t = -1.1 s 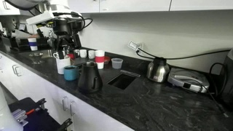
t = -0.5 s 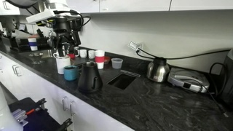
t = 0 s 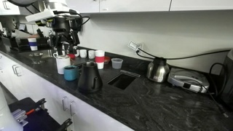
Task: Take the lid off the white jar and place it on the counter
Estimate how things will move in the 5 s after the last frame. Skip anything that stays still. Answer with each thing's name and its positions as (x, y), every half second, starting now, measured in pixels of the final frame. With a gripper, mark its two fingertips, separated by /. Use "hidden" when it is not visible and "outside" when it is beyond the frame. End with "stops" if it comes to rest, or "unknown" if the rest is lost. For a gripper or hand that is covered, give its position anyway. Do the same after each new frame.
gripper: (75, 54)/(61, 55) (69, 48)/(56, 48) (69, 48)/(57, 48) (73, 42)/(60, 41) (73, 44)/(61, 43) (73, 44)/(61, 43) (67, 44)/(54, 43) (67, 45)/(54, 43) (65, 45)/(52, 44) (64, 49)/(51, 48) (65, 49)/(53, 49)

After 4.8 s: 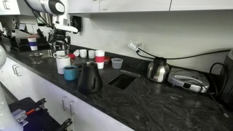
white jar lid: (63, 57) (63, 57) (63, 57) (62, 57) (62, 56) (61, 56) (60, 56) (59, 54) (59, 49) (58, 44) (56, 49)
gripper: (65, 49)/(53, 49) (65, 51)/(53, 50) (65, 53)/(53, 53) (63, 56)/(51, 55) (64, 57)/(52, 55) (63, 57)/(52, 56) (61, 57)/(55, 57) (65, 55)/(59, 55) (67, 51)/(62, 51) (62, 44)/(56, 44) (48, 47)/(42, 47)

